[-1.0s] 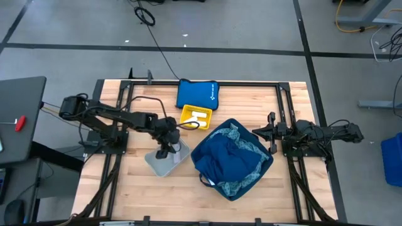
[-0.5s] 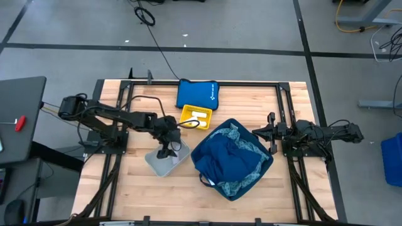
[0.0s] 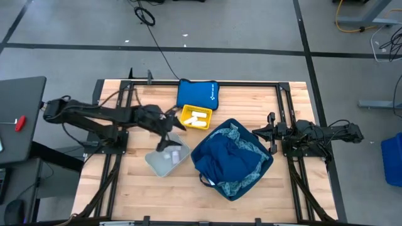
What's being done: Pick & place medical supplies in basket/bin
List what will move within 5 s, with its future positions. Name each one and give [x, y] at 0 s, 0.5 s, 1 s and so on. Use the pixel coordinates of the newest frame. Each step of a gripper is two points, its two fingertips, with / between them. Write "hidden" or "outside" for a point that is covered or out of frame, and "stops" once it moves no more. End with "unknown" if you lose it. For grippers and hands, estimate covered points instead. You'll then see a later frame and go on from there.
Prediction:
robot's left gripper: [186, 131]/[182, 145] [176, 120]/[175, 135] [167, 121]/[167, 135] [161, 117]/[162, 131] [158, 116]/[159, 129] [160, 118]/[161, 131] [159, 118]/[161, 131] [160, 119]/[161, 132] [160, 118]/[161, 131] stops

